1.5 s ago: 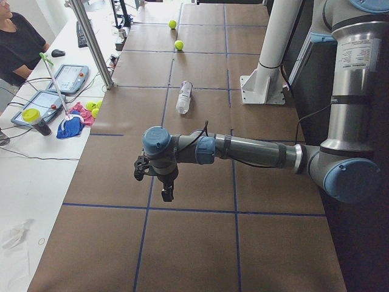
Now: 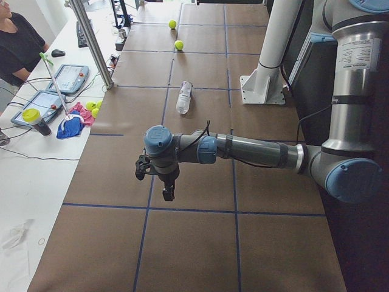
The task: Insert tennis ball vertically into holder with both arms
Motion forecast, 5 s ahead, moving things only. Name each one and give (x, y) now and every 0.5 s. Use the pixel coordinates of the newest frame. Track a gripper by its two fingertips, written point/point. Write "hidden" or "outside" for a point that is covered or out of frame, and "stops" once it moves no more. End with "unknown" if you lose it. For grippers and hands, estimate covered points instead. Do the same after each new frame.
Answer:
robot's left gripper: (172, 198)/(175, 178) (172, 197)/(175, 176) (169, 192)/(173, 171) (163, 178)/(169, 159) (159, 149)/(169, 134) (166, 107)/(177, 96) (173, 85)/(187, 79) (171, 77)/(186, 76) (176, 80)/(190, 81) (180, 84)/(194, 86) (180, 85)/(193, 88)

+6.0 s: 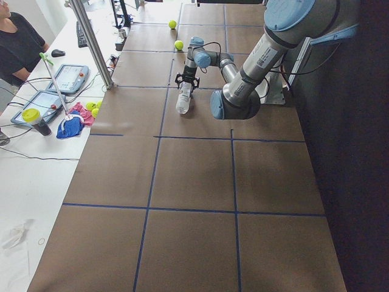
clear tennis ball can: (184, 97) (185, 92) (185, 86) (185, 80) (183, 74) (181, 69) (180, 65) (180, 68) (181, 71) stops
robot's left gripper: (179, 90)/(191, 93) (178, 91)/(189, 94) (178, 85)/(188, 88) (179, 71)/(188, 72) (175, 51)/(183, 49) (172, 53)/(180, 49) (173, 60)/(181, 56) (174, 65)/(182, 61) stops
robot's right gripper: (200, 8)/(200, 3) (200, 8)/(200, 3) (199, 8)/(199, 3) (197, 10)/(196, 5) (195, 11)/(193, 7) (188, 13)/(186, 9) (181, 19)/(180, 14) (181, 32)/(181, 26) (181, 40)/(180, 34) (182, 47)/(180, 41) (180, 50)/(179, 43)

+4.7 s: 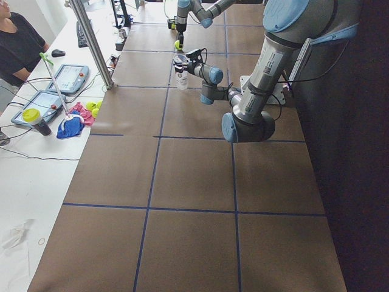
yellow tennis ball: (179, 45) (179, 45) (180, 41) (182, 36) (182, 39) (182, 46) (183, 61) (184, 75) (184, 86) stops
robot's right gripper: (181, 48)/(180, 42) (180, 50)/(179, 44) (179, 47)/(178, 42) (179, 40)/(180, 37) (183, 45)/(185, 42) (180, 52)/(182, 49) (180, 56)/(182, 52) (180, 57)/(182, 54) (180, 56)/(183, 52) (176, 47)/(178, 42) (171, 27)/(171, 20)

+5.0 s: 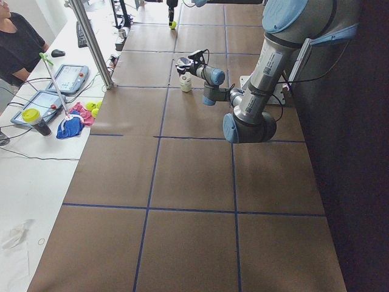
yellow tennis ball: (173, 24) (173, 24) (173, 24) (173, 24) (173, 24) (172, 24) (170, 24) (175, 21) (178, 22) (180, 32) (181, 42)
robot's right gripper: (171, 27)/(171, 19) (169, 19)/(167, 12) (173, 22)/(171, 15) (175, 25)/(173, 18) (176, 28)/(173, 21) (175, 29)/(173, 22) (173, 28)/(171, 23) (171, 24)/(170, 20) (181, 28)/(182, 26) (183, 44)/(187, 43) (179, 52)/(184, 51)

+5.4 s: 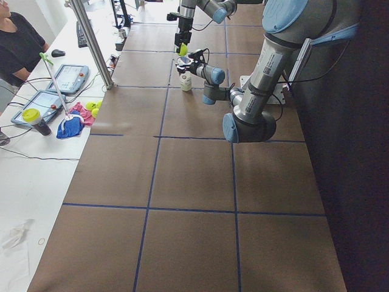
yellow tennis ball: (182, 50) (182, 57) (183, 65) (184, 74) (184, 77) (184, 77) (184, 77) hidden hidden hidden (184, 77)
robot's left gripper: (176, 65)/(185, 61) (176, 66)/(185, 61) (176, 66)/(185, 61) (176, 64)/(186, 59) (176, 59)/(188, 53) (176, 54)/(188, 48) (166, 58)/(176, 53) (150, 88)/(160, 81) (139, 121)/(150, 112) (139, 155)/(147, 141) (142, 178)/(150, 160)
robot's right gripper: (178, 54)/(184, 53) (179, 55)/(184, 53) (179, 54)/(186, 51) (179, 47)/(187, 45) (176, 35)/(183, 34) (175, 27)/(181, 25) (175, 21)/(179, 17) (177, 15)/(180, 11) (180, 11)/(182, 6) (183, 9)/(185, 5) (184, 7)/(186, 2)

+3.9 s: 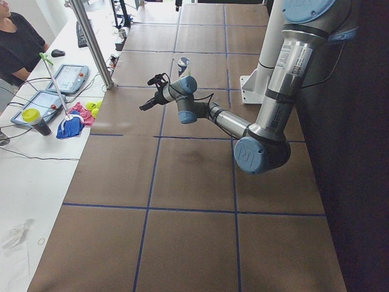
robot's left gripper: (141, 110)/(151, 102) (139, 146)/(148, 135) (140, 171)/(148, 155) (151, 191)/(155, 169) (170, 209)/(171, 186) (180, 209)/(181, 187) (188, 209)/(188, 186) stops
robot's right gripper: (179, 12)/(182, 7) (182, 9)/(185, 5) (184, 8)/(185, 3) (187, 6)/(189, 2) (190, 6)/(190, 1) stops

